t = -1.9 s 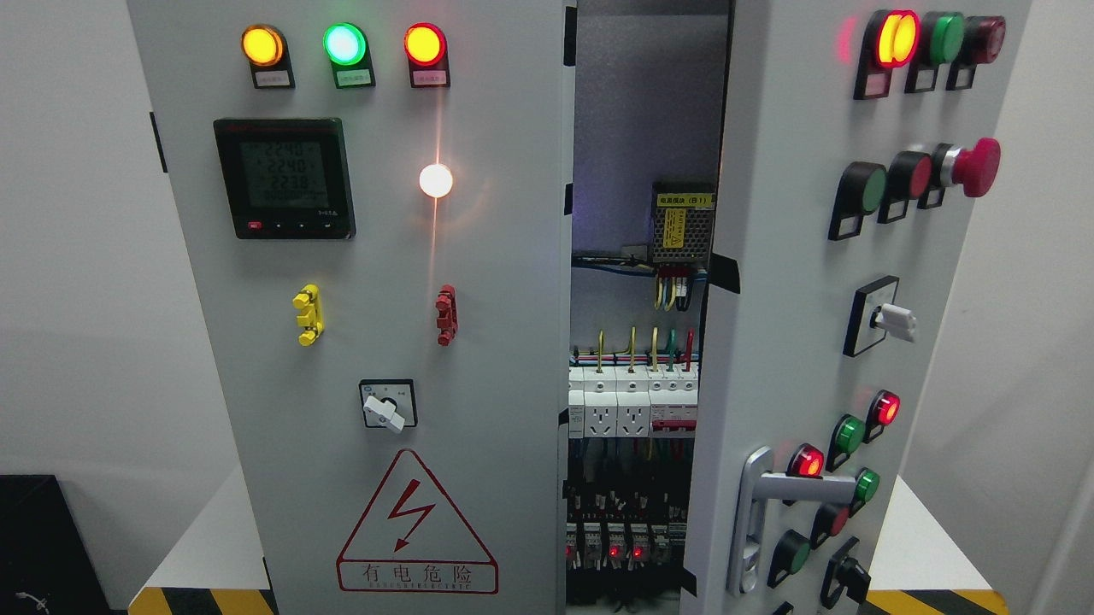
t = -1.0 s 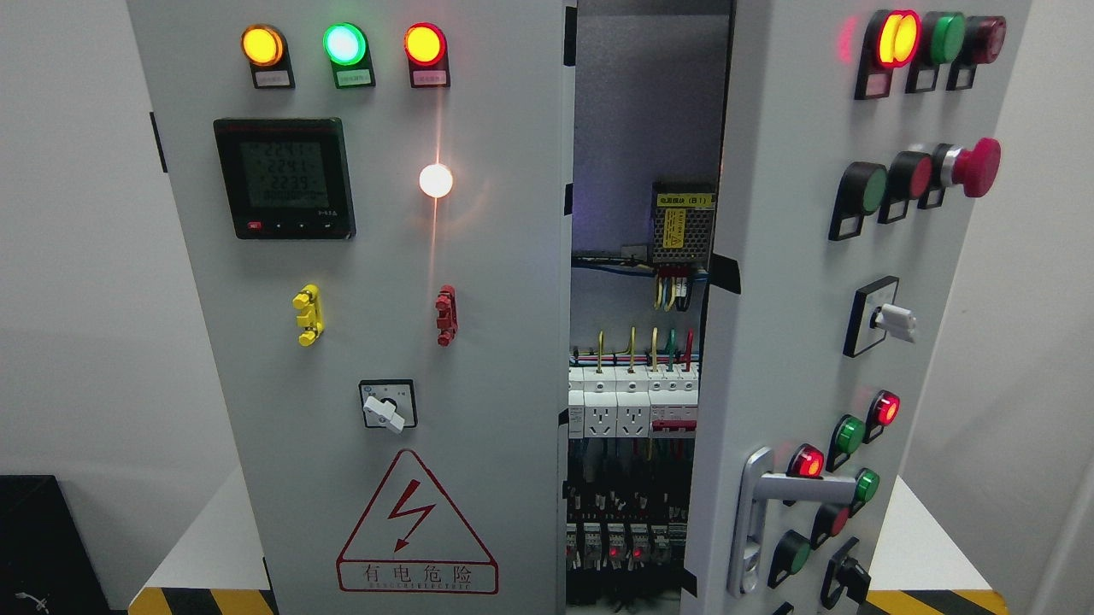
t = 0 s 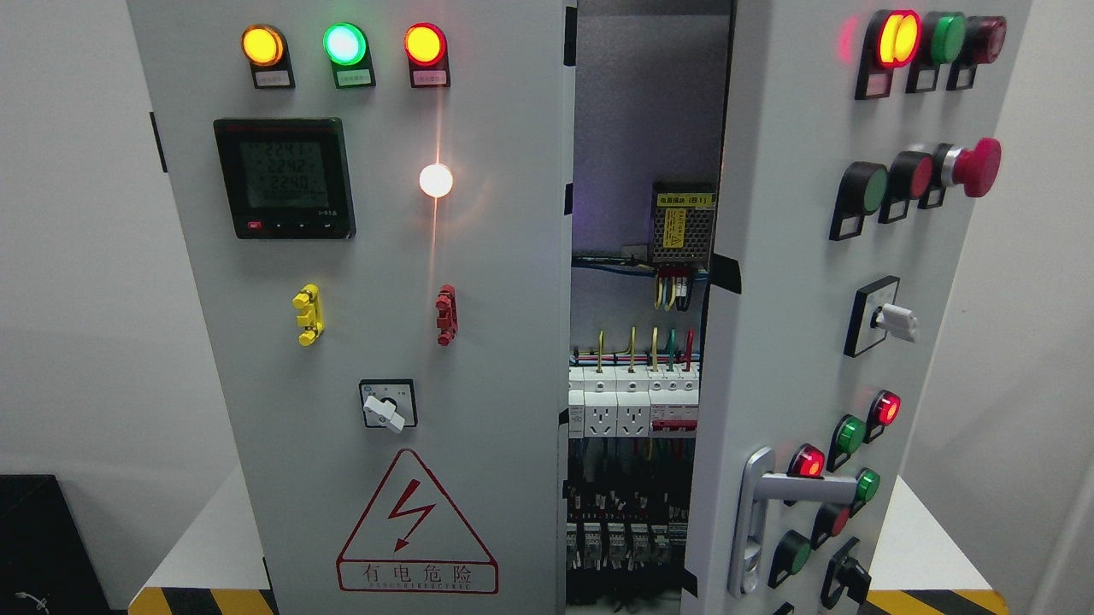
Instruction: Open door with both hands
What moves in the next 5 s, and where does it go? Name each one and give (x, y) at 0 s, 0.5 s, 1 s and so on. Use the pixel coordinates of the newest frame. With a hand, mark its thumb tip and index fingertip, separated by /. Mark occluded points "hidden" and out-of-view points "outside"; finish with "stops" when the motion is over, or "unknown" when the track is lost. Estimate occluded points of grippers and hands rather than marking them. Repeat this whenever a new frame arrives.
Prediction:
left hand: outside outside outside outside (391, 536)/(482, 508) (395, 438)/(506, 416) (429, 360)/(553, 344) (493, 298)/(618, 305) (558, 266)/(664, 292) (624, 235)/(709, 280) (684, 230)/(760, 284)

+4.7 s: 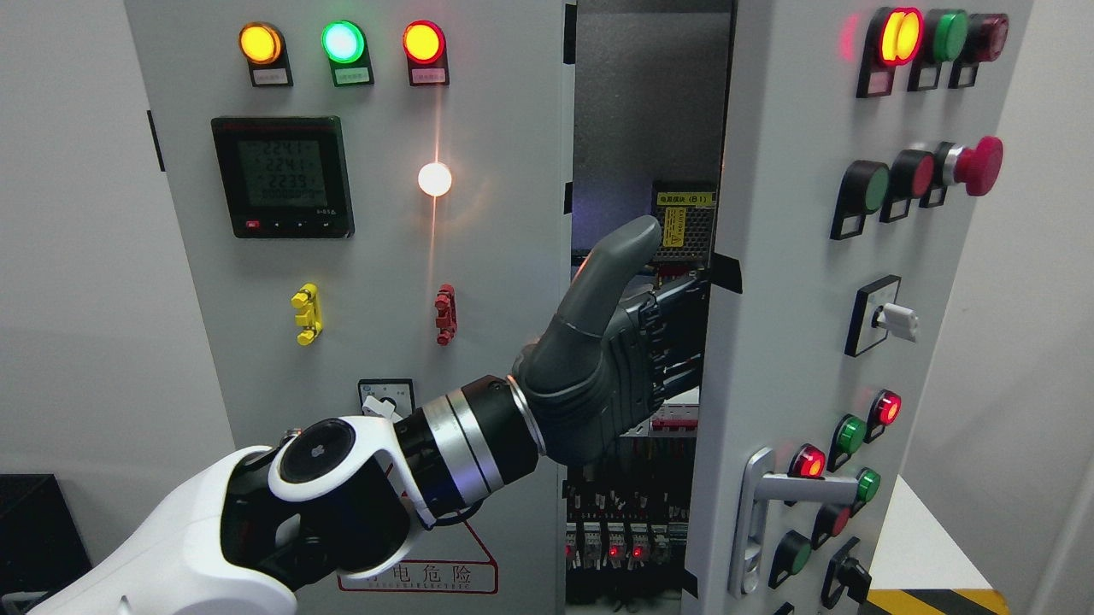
grey cabinet door with handle and push buttons: (838, 294) (870, 294) (902, 294) (943, 301) (986, 318) (1004, 331) (1009, 340) (1011, 344) stops
left hand: (651, 222)/(728, 275) (708, 236)/(783, 291) (764, 251)/(838, 307) (832, 268)/(914, 324) (933, 292)/(1045, 357) (1046, 301)/(1089, 373) (1089, 312)/(1092, 392) (1092, 323)/(1092, 406) (1092, 335)/(1092, 419) (1092, 330)/(1092, 414) (1052, 309)/(1069, 385)

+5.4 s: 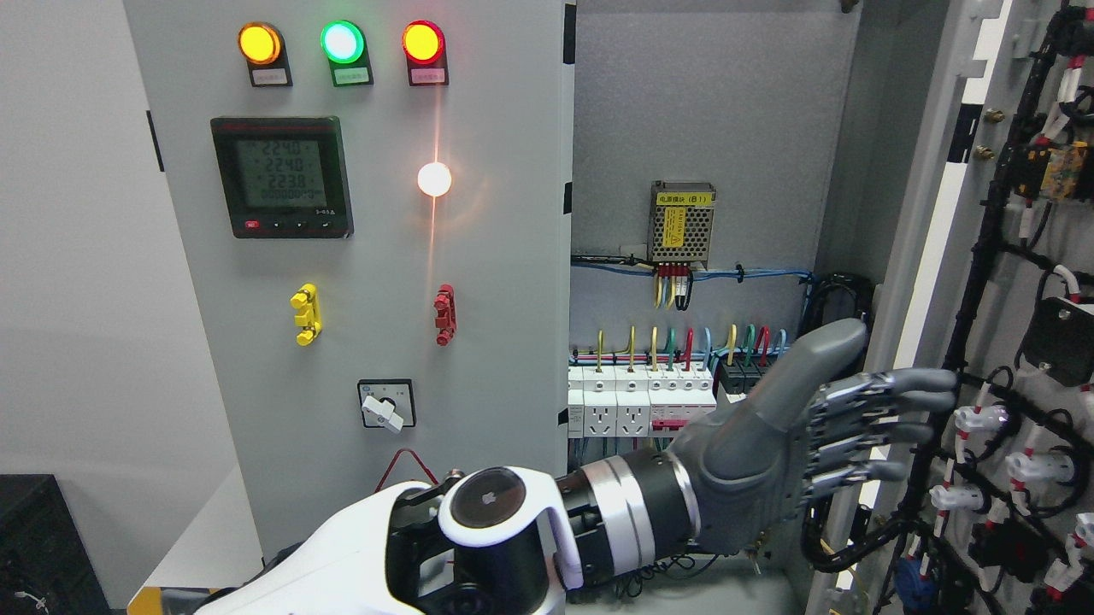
left hand: (860, 326)/(954, 381) (664, 417)/(753, 458) outside outside outside outside outside outside outside outside outside

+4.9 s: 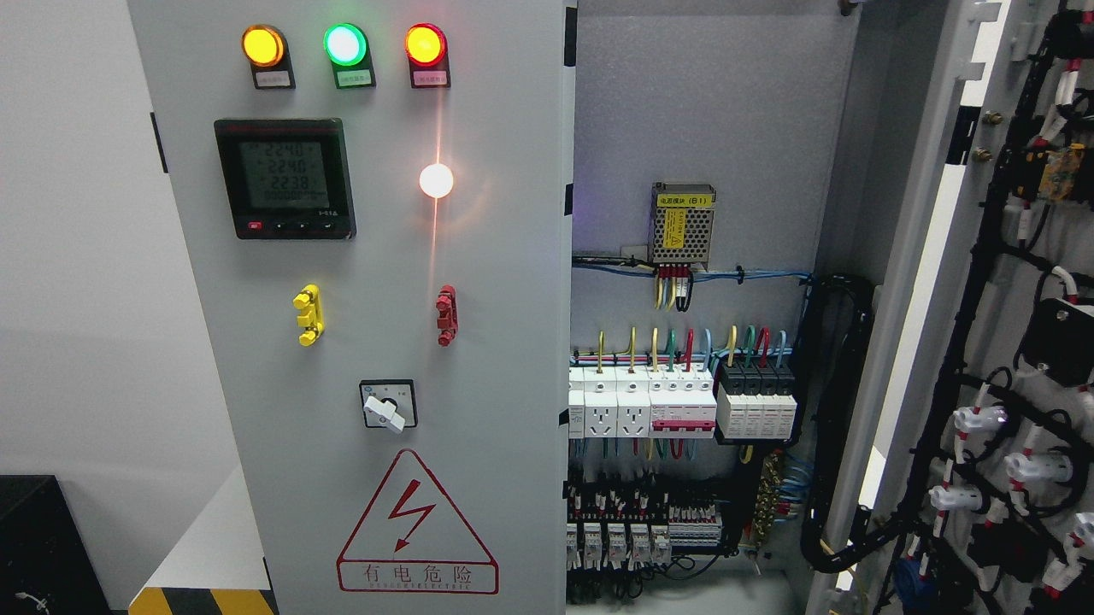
right hand: outside outside outside outside outside (697, 585)/(653, 526) (676, 480)/(636, 424) (660, 411)/(625, 373) (649, 378)/(612, 349) (644, 358)/(601, 340) (639, 340)/(590, 333)

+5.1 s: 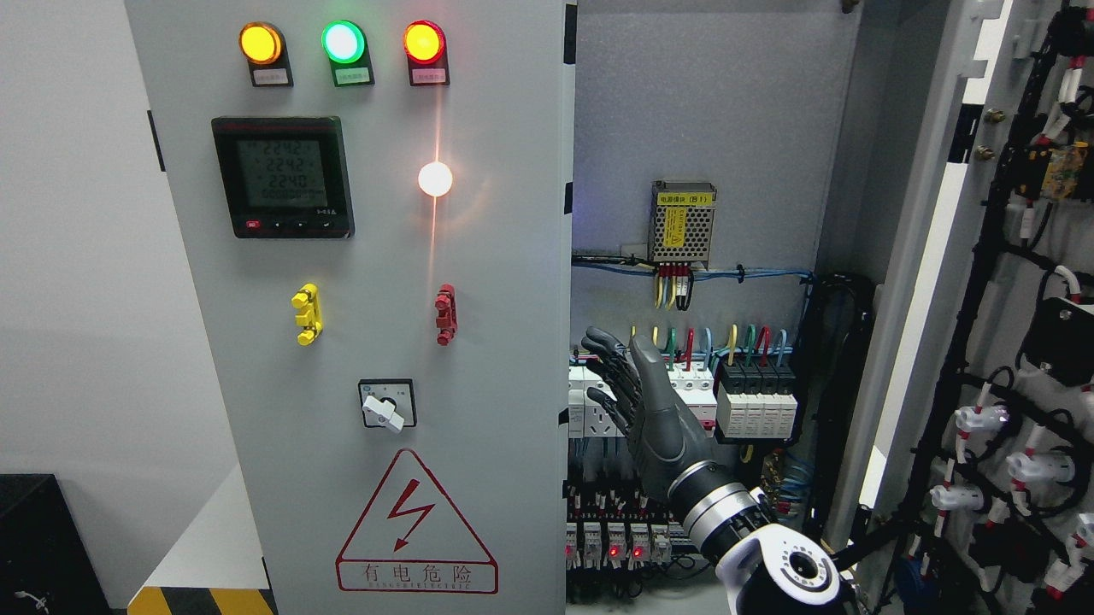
right hand: (638, 337)/(588, 331) (645, 328)/(584, 328) (645, 325)/(581, 326) (639, 324)/(573, 327) (632, 321)/(562, 325) (627, 318)/(557, 325) (624, 318)/(554, 330) (627, 321)/(554, 334) (625, 329)/(551, 342) (623, 337)/(547, 350) (618, 348)/(542, 361)

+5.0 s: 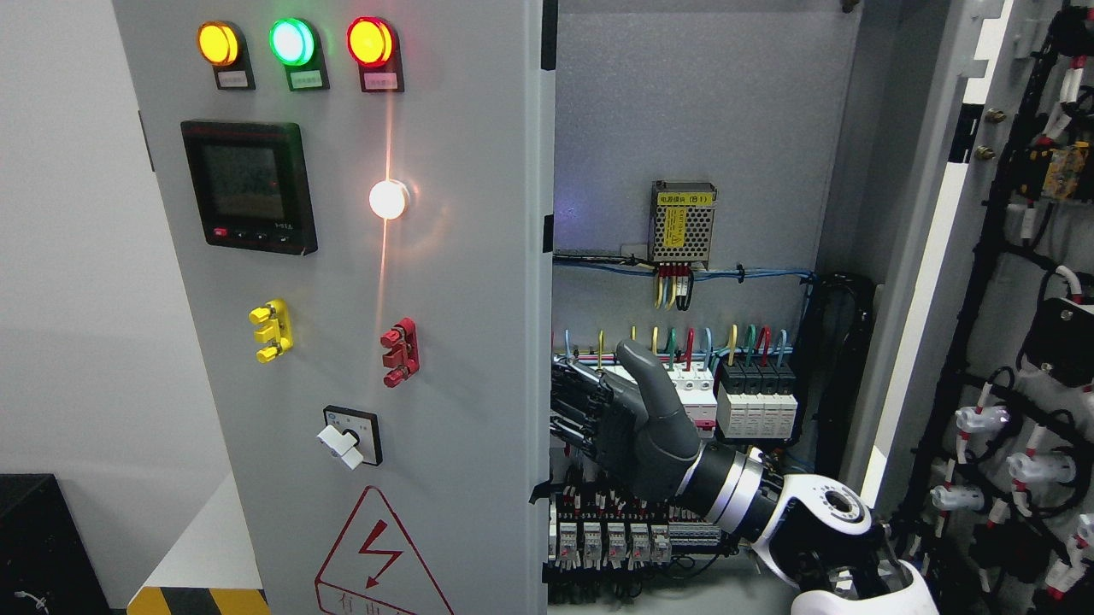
grey cabinet door with meter and warning sign: (366, 290) (361, 290) (349, 290) (321, 290) (287, 290) (226, 290) (153, 293) (115, 313) (106, 325) stops
right hand: (621, 345)/(544, 357) (589, 384)/(529, 403) (564, 413)/(505, 441) (534, 445)/(464, 476) (502, 481)/(427, 499) (440, 545)/(327, 565) (372, 587)/(267, 608) outside outside outside (465, 565)/(354, 550)

